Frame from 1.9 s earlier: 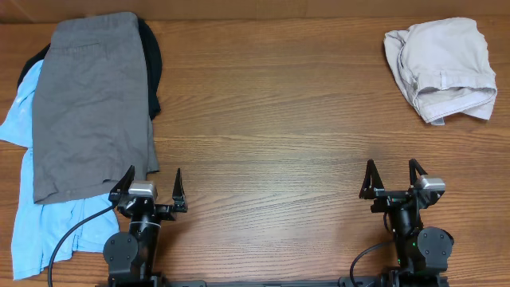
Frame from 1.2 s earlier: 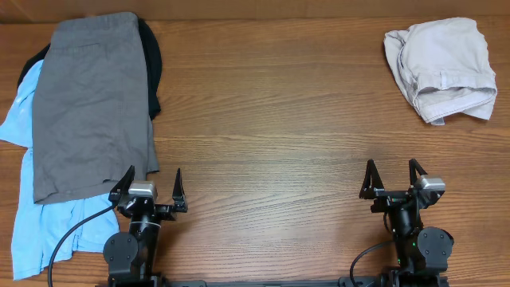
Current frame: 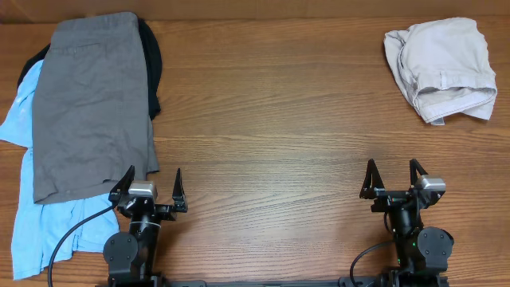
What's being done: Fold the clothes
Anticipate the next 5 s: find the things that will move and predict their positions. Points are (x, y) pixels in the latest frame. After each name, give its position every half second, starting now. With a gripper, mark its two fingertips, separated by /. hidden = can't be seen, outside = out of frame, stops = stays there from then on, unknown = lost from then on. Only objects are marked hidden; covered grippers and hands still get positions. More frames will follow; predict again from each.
grey shorts: (94, 108) (94, 108) (94, 108) (94, 108) (94, 108) (94, 108) (95, 108) (96, 108) (96, 108) (111, 103) (161, 103)
robot's left gripper: (135, 167)/(178, 169) (135, 166)/(178, 169) (121, 159)/(168, 160) (115, 105)/(164, 107) (132, 59)/(173, 62) (51, 77)/(94, 68) (24, 126)/(58, 109) (30, 140)/(53, 129) (47, 136)/(47, 136) (73, 95)/(73, 95) (214, 48)/(214, 48)
robot's right gripper: (371, 161)/(410, 161) (370, 161)/(410, 160) (375, 144)/(420, 140) (365, 67)/(407, 57) (349, 41)/(385, 34) (343, 53)/(375, 46) (328, 65)/(358, 60) (323, 68)/(353, 63) (325, 65)/(352, 60) (328, 62)/(351, 59) (388, 53)/(410, 59)

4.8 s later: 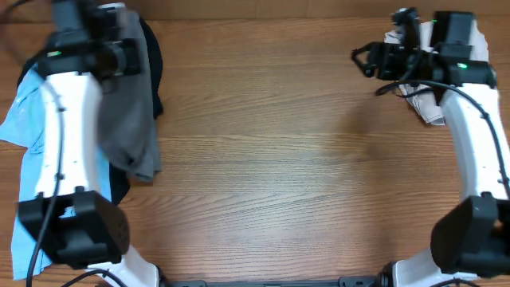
grey shorts: (121, 100) (220, 107) (275, 110) (276, 110) (276, 110) (276, 110) (276, 110) (276, 110) (285, 98) (307, 98) (312, 99)
robot's left gripper: (148, 55)/(148, 55) (301, 78)/(302, 78) (314, 89)/(342, 102) (211, 38)/(246, 36) (137, 56)/(171, 43) (132, 61)/(167, 49) (129, 63)/(165, 51) (129, 63)/(165, 51) (129, 63)/(166, 52) (160, 48)/(198, 44) (214, 16)/(248, 22)
robot's right gripper: (357, 56)/(378, 58) (412, 59)/(433, 68) (431, 62)/(451, 74) (369, 63)/(392, 66) (250, 89)/(273, 82) (216, 113)/(239, 105) (228, 115)/(241, 112) (239, 106)/(239, 106) (343, 47)/(343, 47) (423, 45)/(448, 63) (375, 54)/(405, 69)

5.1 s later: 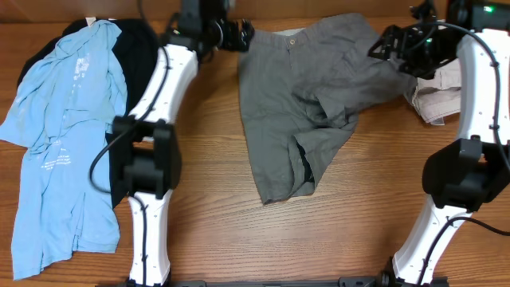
grey shorts: (312, 99) (312, 99) (302, 108) (267, 118) (226, 129) (223, 129) (223, 129) (232, 120) (243, 113) (251, 111) (248, 114)
robot's left gripper: (222, 29)/(253, 34) (243, 52)/(257, 54) (237, 76)/(237, 76) (177, 91)/(177, 91) (163, 85)/(163, 85) (157, 84)/(157, 84) (157, 84)/(157, 84) (157, 85)/(157, 85) (170, 85)/(170, 85) (165, 89)/(165, 89) (169, 96)/(169, 96)
robot's right gripper: (366, 55)/(396, 69) (359, 56)/(389, 68) (357, 52)/(386, 65) (324, 69)/(356, 77) (259, 98)/(292, 96) (231, 133)/(260, 118) (235, 144)/(252, 126) (256, 111)/(256, 111) (347, 89)/(347, 90) (335, 68)/(357, 76) (273, 45)/(304, 38)

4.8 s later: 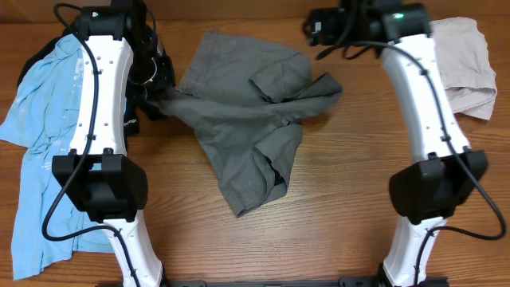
grey shorts: (249, 113) (246, 115) (244, 117) (243, 118) (243, 118) (245, 117) (252, 116) (259, 116) stops
robot's left gripper: (168, 98)/(168, 98) (169, 93)/(169, 93) (161, 94)/(178, 89) (166, 104)/(179, 100) (158, 102)/(173, 98) (158, 103)/(173, 98) (158, 102)/(172, 97) (153, 94)/(171, 89) (132, 69)/(167, 65) (102, 69)/(137, 61) (103, 67)/(137, 59)
robot's right gripper: (300, 30)/(332, 28) (271, 79)/(301, 73) (286, 110)/(320, 110) (262, 86)/(294, 80) (254, 98)/(283, 86) (286, 85)/(291, 84) (352, 49)/(361, 50) (371, 46)/(405, 61) (341, 62)/(383, 72) (264, 132)/(303, 128) (267, 170)/(301, 165)

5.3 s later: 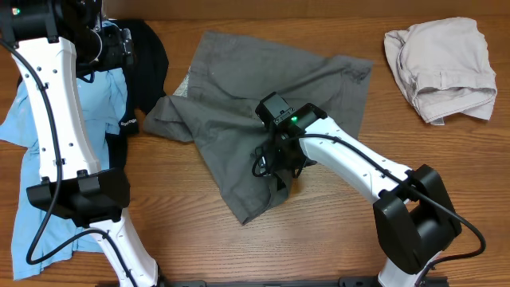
grey shorts: (259, 116) (259, 115) (260, 115) (280, 130) (287, 134) (290, 134) (292, 135) (303, 134) (308, 134) stops
robot's left gripper: (104, 67)/(138, 59) (109, 74)/(142, 66) (109, 75)/(142, 67) (110, 79)/(143, 71) (131, 70)/(161, 65) (188, 70)/(213, 72) (188, 72)/(214, 74) (188, 72)/(214, 74) (190, 62)/(214, 64) (210, 83)/(230, 84) (227, 85)/(238, 86)
robot's right gripper: (265, 169)/(295, 162) (268, 172)/(293, 158) (302, 156)/(302, 156) (358, 152)/(358, 153) (385, 135)/(417, 157) (355, 129)/(381, 142) (358, 153)/(380, 168) (384, 145)/(384, 145) (385, 122)/(412, 145) (358, 104)/(389, 120) (356, 102)/(387, 118)

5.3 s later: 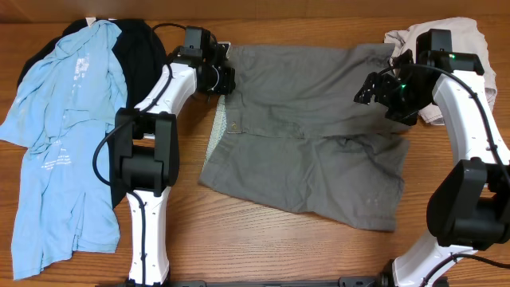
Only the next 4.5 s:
grey shorts: (309, 134) (281, 121) (280, 121) (280, 121) (280, 121) (280, 121) (280, 121) (280, 121) (281, 120) (284, 118)
robot's left gripper: (232, 84)/(232, 84) (186, 81)/(204, 77) (156, 60)/(184, 55) (157, 65)/(203, 62) (157, 163)/(193, 139) (179, 189)/(197, 166) (189, 175)/(189, 175) (189, 175)/(189, 175) (186, 177)/(186, 177) (170, 152)/(170, 152)
robot's right gripper: (354, 100)/(384, 115) (343, 95)/(373, 108) (358, 90)/(393, 107) (371, 115)/(413, 138) (351, 162)/(386, 192) (346, 172)/(377, 201) (343, 182)/(369, 209) (344, 200)/(361, 217) (360, 207)/(360, 207) (383, 173)/(383, 173)

